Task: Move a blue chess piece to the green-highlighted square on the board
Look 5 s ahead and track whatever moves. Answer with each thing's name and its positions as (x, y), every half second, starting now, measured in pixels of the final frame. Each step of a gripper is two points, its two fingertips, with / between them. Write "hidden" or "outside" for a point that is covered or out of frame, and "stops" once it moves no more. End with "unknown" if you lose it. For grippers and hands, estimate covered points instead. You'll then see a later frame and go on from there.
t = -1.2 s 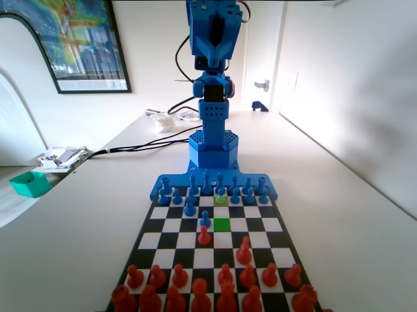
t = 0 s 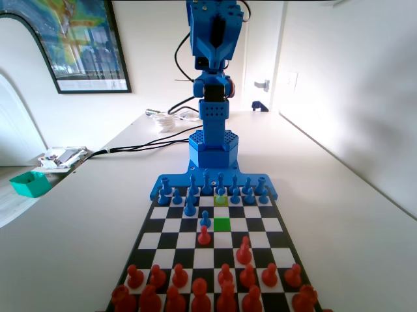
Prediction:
gripper: (209, 84)/(209, 84) (211, 97)/(211, 97) (209, 155)/(209, 155) (212, 183)/(216, 183) (213, 190)/(221, 190) (215, 195)/(223, 196) (215, 197)/(223, 198) (216, 200)/(224, 201) (216, 203)/(224, 203) (216, 203)/(218, 203) (216, 200)/(217, 200)

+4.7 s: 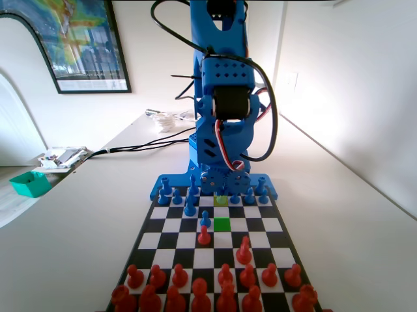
blue pawn: (222, 196) (219, 192) (219, 207) (220, 217) (222, 220) stops
gripper: (217, 203)/(219, 203) (213, 200)/(215, 200) (213, 214)/(215, 214) (215, 227)/(216, 227) (217, 225)/(218, 225) (217, 227)/(221, 227) (216, 221)/(228, 222) (218, 175)/(225, 176) (224, 102)/(224, 102) (216, 97)/(216, 97) (212, 81)/(212, 81)

